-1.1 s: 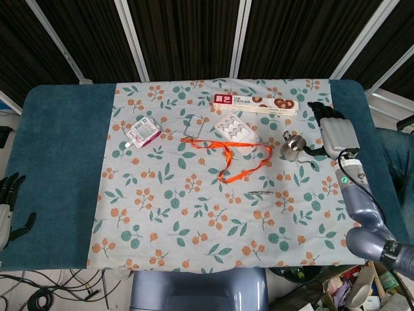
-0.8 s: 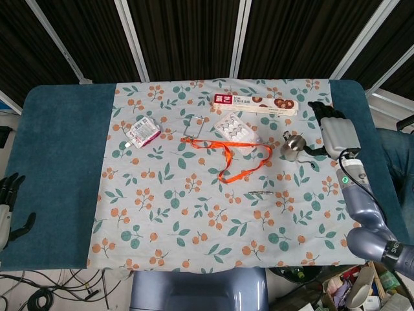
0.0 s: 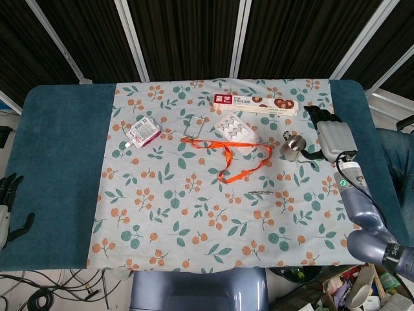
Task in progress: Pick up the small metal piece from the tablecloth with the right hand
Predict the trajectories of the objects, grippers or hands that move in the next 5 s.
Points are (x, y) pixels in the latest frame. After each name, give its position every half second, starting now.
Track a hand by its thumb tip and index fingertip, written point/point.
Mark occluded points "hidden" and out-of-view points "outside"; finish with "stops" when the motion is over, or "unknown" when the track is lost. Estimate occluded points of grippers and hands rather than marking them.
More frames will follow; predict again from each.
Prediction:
small metal rod: (261, 192) (261, 192) (261, 192) (261, 192) (261, 192) (261, 192) (261, 193) (260, 195) (262, 189) (266, 178) (257, 160)
right robot hand: (301, 150)/(304, 107) (290, 169)/(288, 129) (270, 193)/(265, 170) (265, 200)/(262, 185) (261, 199)/(260, 189) (260, 198)/(259, 191) (260, 197)/(259, 192) (260, 197)/(259, 193) (262, 191)/(261, 187) (266, 180)/(266, 176) (257, 163)/(256, 158)

